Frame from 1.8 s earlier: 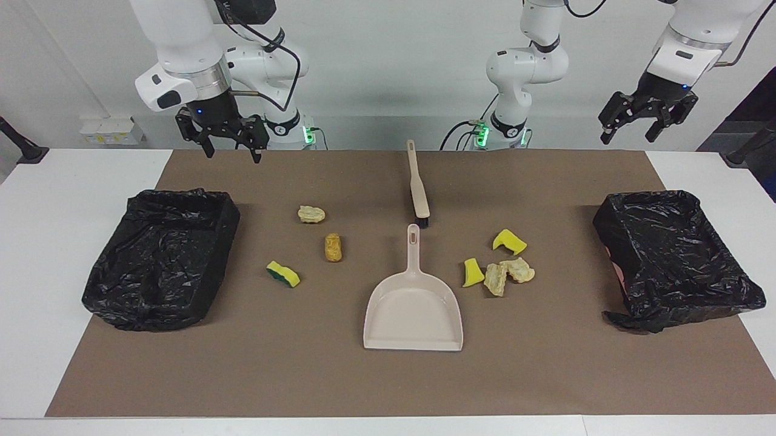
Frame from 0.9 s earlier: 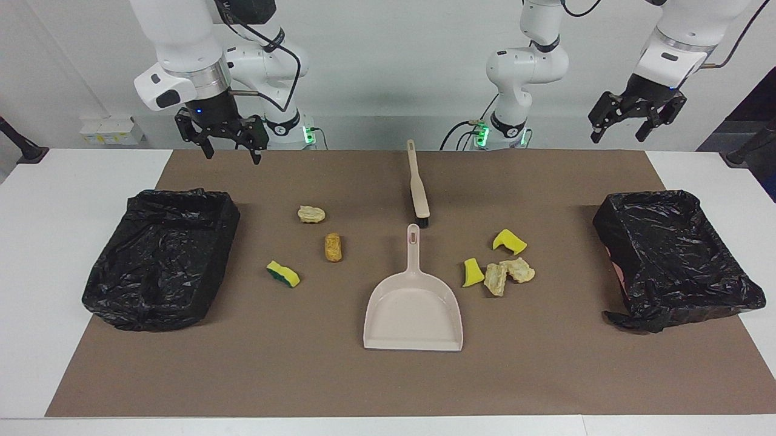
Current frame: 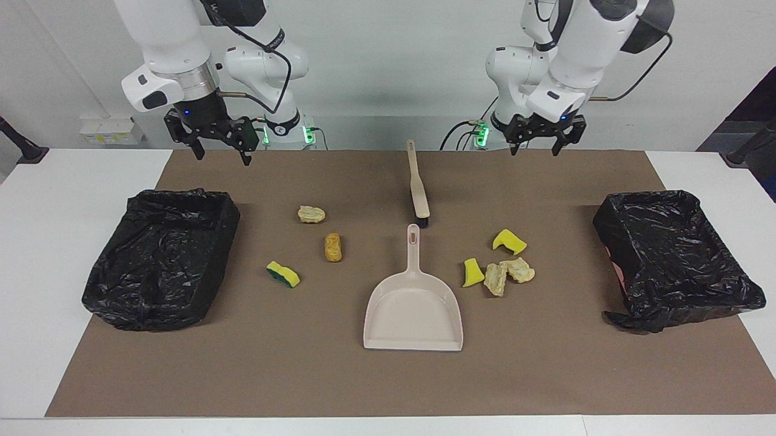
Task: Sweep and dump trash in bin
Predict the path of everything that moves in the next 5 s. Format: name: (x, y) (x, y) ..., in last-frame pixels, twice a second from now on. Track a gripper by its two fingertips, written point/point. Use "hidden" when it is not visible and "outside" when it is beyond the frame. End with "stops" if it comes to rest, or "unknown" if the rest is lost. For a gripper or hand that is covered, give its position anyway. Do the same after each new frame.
beige hand brush: (418, 188) (418, 188) (418, 188) (418, 188) (418, 188) (447, 180) (483, 183) (527, 204) (554, 221) (561, 228) (558, 228)
robot's left gripper: (473, 159)/(509, 159) (419, 167)/(450, 166) (402, 169)/(430, 168) (402, 166)/(426, 167) (415, 165)/(423, 165) (438, 153)/(446, 153) (480, 156)/(489, 155) (532, 188)/(540, 185) (540, 201)/(548, 198) (533, 205)/(540, 202) (532, 205)/(539, 202)
robot's right gripper: (204, 159)/(247, 164) (241, 192)/(285, 194) (293, 230)/(335, 231) (346, 254)/(386, 256) (379, 262)/(416, 265) (394, 262)/(430, 263) (400, 267)/(432, 267) (412, 267)/(424, 267) (404, 272)/(417, 271) (399, 266)/(410, 262) (389, 268)/(398, 262)

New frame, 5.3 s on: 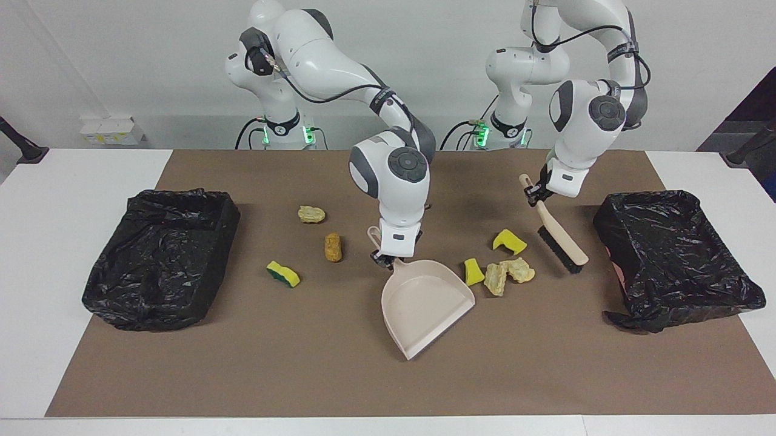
beige dustpan: (422, 298) (410, 277) (412, 268) (412, 268) (412, 268) (412, 268) (412, 268) (411, 268) (409, 269) (384, 270) (332, 268)
beige hand brush: (555, 229) (535, 235) (516, 244) (487, 250) (476, 248) (471, 238) (482, 246) (463, 241) (461, 221) (466, 207) (443, 203)
yellow sponge piece: (509, 241) (507, 241) (489, 244) (462, 250) (451, 248) (436, 248) (436, 248) (428, 246) (420, 245) (396, 244) (347, 242)
yellow sponge wedge: (473, 272) (473, 272) (471, 272) (441, 276) (430, 275) (407, 270) (407, 270) (401, 266) (393, 263) (366, 263) (310, 262)
striped bread piece: (495, 280) (495, 280) (492, 276) (464, 284) (454, 285) (429, 281) (429, 281) (418, 275) (406, 271) (380, 272) (326, 272)
striped bread piece: (518, 270) (518, 270) (509, 274) (477, 280) (466, 280) (445, 279) (446, 279) (434, 274) (422, 271) (397, 272) (346, 272)
robot's left gripper: (527, 204)/(535, 202) (513, 210)/(521, 207) (495, 220)/(502, 218) (469, 222)/(477, 222) (457, 217)/(465, 218) (468, 206)/(477, 208) (469, 220)/(477, 222) (443, 208)/(451, 210) (452, 193)/(460, 194) (462, 172)/(471, 171) (421, 172)/(429, 171)
robot's right gripper: (379, 266)/(387, 258) (372, 258)/(378, 249) (376, 256)/(379, 246) (376, 256)/(379, 246) (376, 256)/(379, 246) (376, 255)/(379, 246) (376, 256)/(379, 246) (375, 256)/(378, 246) (374, 256)/(377, 247) (354, 261)/(357, 251) (301, 255)/(306, 244)

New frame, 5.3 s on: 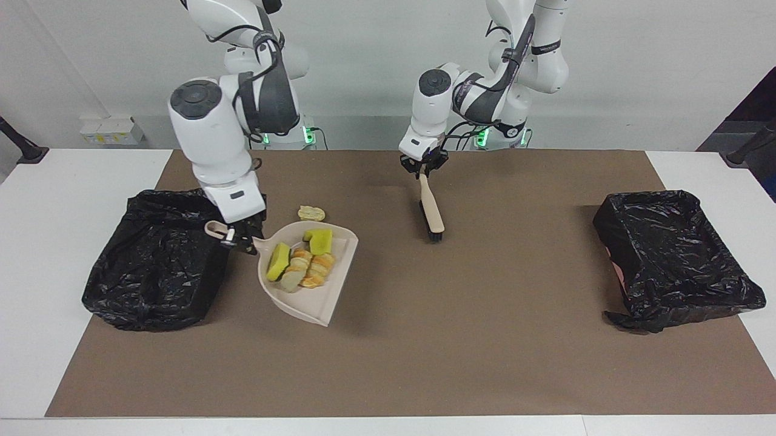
beige dustpan: (302, 268) (249, 264) (182, 256) (141, 238) (144, 235) (129, 230) (112, 222) (107, 215) (144, 223) (187, 234) (278, 266)
yellow sponge piece: (319, 240) (271, 237) (209, 229) (166, 215) (182, 221) (189, 224) (190, 222) (195, 219) hidden hidden (195, 219)
yellow sponge wedge: (278, 262) (226, 259) (160, 251) (118, 235) (140, 234) (167, 240) (168, 246) (169, 248) hidden hidden (169, 248)
striped bread piece: (295, 271) (242, 269) (176, 259) (133, 241) (156, 244) (183, 279) (184, 279) (184, 280) (184, 280) hidden (184, 280)
striped bread piece: (316, 271) (265, 269) (200, 259) (158, 244) (177, 249) (194, 259) (192, 259) (192, 259) (192, 259) hidden (192, 259)
robot's left gripper: (416, 178)/(424, 177) (415, 182)/(428, 180) (425, 191)/(454, 186) (473, 196)/(504, 193) (524, 198)/(556, 195) (566, 186)/(600, 185) (585, 147)/(624, 146) (589, 143)/(629, 142) (589, 138)/(630, 137) (593, 137)/(633, 135) (595, 137)/(636, 135)
robot's right gripper: (247, 253)/(254, 242) (140, 244)/(149, 233) (88, 226)/(97, 216) (90, 213)/(100, 203) (96, 202)/(107, 192) (84, 189)/(95, 180) (64, 176)/(76, 167) (56, 170)/(69, 161) (119, 191)/(132, 183) (205, 203)/(219, 198) (304, 238)/(318, 235)

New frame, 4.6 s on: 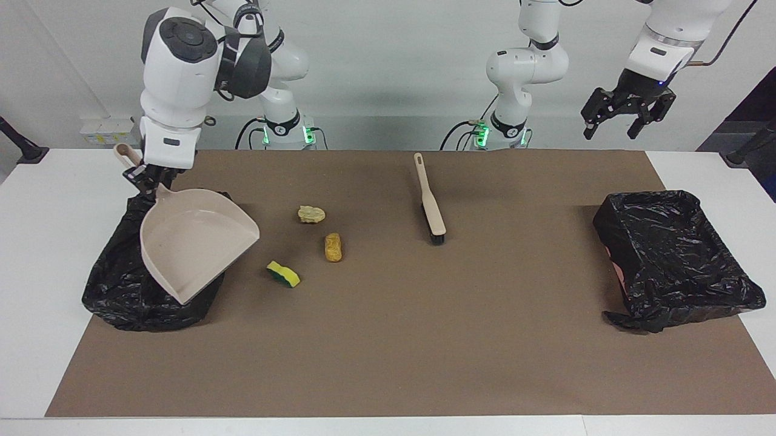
beige dustpan: (192, 235) (289, 270) (334, 286) (416, 309) (443, 304) (444, 302) (440, 304) stops
robot's left gripper: (594, 137)/(634, 135) (595, 137)/(636, 135) (595, 137)/(636, 135) (595, 137)/(636, 135) (595, 137)/(636, 135) (595, 137)/(636, 135) (595, 137)/(636, 135) (595, 137)/(636, 135) (593, 138)/(634, 136) (591, 196)/(631, 194) (547, 242)/(588, 241)
robot's right gripper: (215, 206)/(230, 201) (315, 241)/(329, 239) (390, 267)/(403, 266) (419, 268)/(432, 267) (439, 259)/(451, 258) (432, 262)/(444, 262) (427, 265)/(440, 265) (422, 265)/(446, 264) (415, 233)/(448, 231) (406, 200)/(435, 197) (410, 184)/(434, 180)

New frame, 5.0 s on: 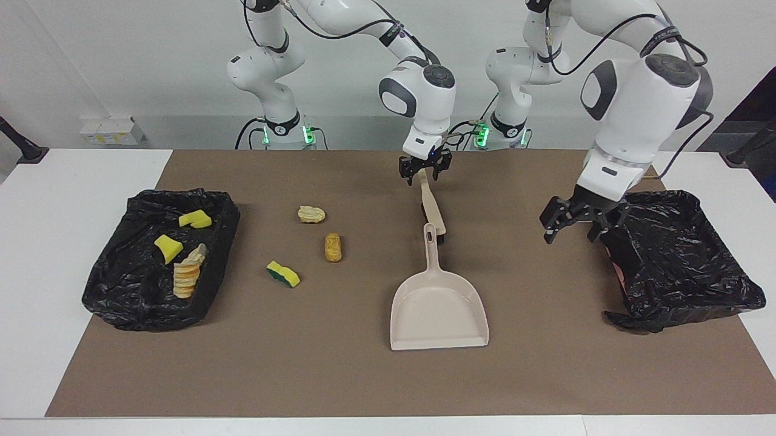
beige dustpan: (438, 305) (438, 305) (438, 305) (438, 305) (438, 305) (446, 297) (464, 273) (466, 251) (455, 248) (446, 248) (445, 248)
beige hand brush: (430, 203) (430, 203) (430, 203) (417, 196) (378, 188) (342, 189) (318, 187) (315, 200) (335, 219) (371, 220) (413, 201)
small pale bread chunk: (312, 214) (312, 214) (312, 214) (312, 214) (312, 214) (310, 214) (303, 214) (307, 226) (326, 246) (366, 255) (399, 246)
golden-brown nugget: (333, 247) (333, 247) (333, 247) (333, 247) (333, 247) (333, 247) (333, 247) (333, 247) (346, 253) (388, 260) (405, 260)
robot's left gripper: (547, 242)/(588, 241) (470, 254)/(508, 252) (435, 259)/(470, 259) (413, 254)/(446, 255) (429, 251)/(443, 251) (462, 246)/(473, 251) (523, 230)/(531, 238) (512, 221)/(518, 229) (494, 220)/(500, 228) stops
robot's right gripper: (410, 184)/(434, 180) (413, 176)/(430, 172) (419, 175)/(427, 173) (415, 166)/(423, 166) (376, 157)/(384, 159) (341, 156)/(348, 160) (327, 156)/(333, 161) (337, 175)/(344, 179) (365, 193)/(373, 195) (393, 178)/(402, 178) (411, 166)/(419, 165)

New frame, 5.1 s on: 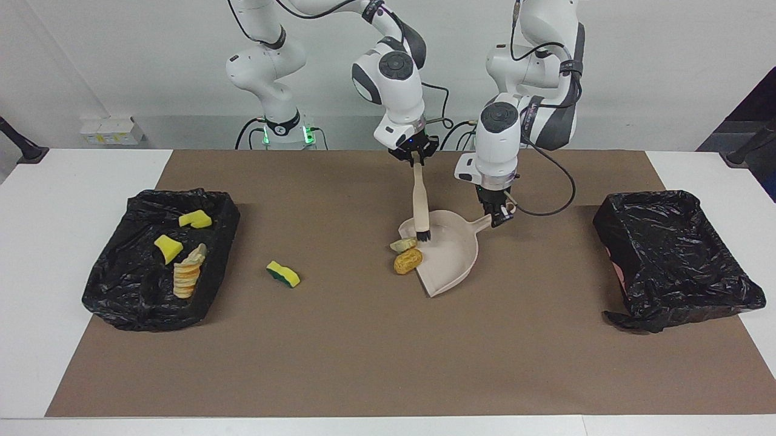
beige dustpan: (445, 248) (445, 248) (445, 249) (445, 249) (446, 249) (446, 249) (447, 250) (449, 251) (450, 252) (450, 257) (457, 261)
beige hand brush: (420, 197) (421, 197) (347, 208) (290, 231) (267, 248) (262, 257) (319, 245) (402, 228) (421, 222) (423, 220) (413, 205)
small pale bread chunk: (404, 245) (401, 246) (402, 246) (403, 246) (403, 247) (404, 247) (414, 245) (433, 242) (452, 237) (452, 239) (449, 247)
golden-brown nugget: (407, 260) (407, 260) (407, 260) (408, 261) (408, 261) (409, 262) (421, 260) (443, 256) (461, 252) (462, 253) (468, 255)
yellow and green sponge: (284, 274) (284, 274) (284, 274) (284, 274) (284, 274) (287, 274) (339, 265) (420, 250) (443, 243) (446, 243) (430, 256)
robot's right gripper: (413, 166)/(422, 164) (409, 164)/(418, 162) (349, 166)/(359, 165) (274, 197)/(284, 198) (245, 221)/(255, 221) (271, 218)/(281, 217) (334, 204)/(342, 202) (388, 197)/(397, 195) (407, 190)/(416, 187) (403, 178)/(411, 175) (393, 165)/(402, 163)

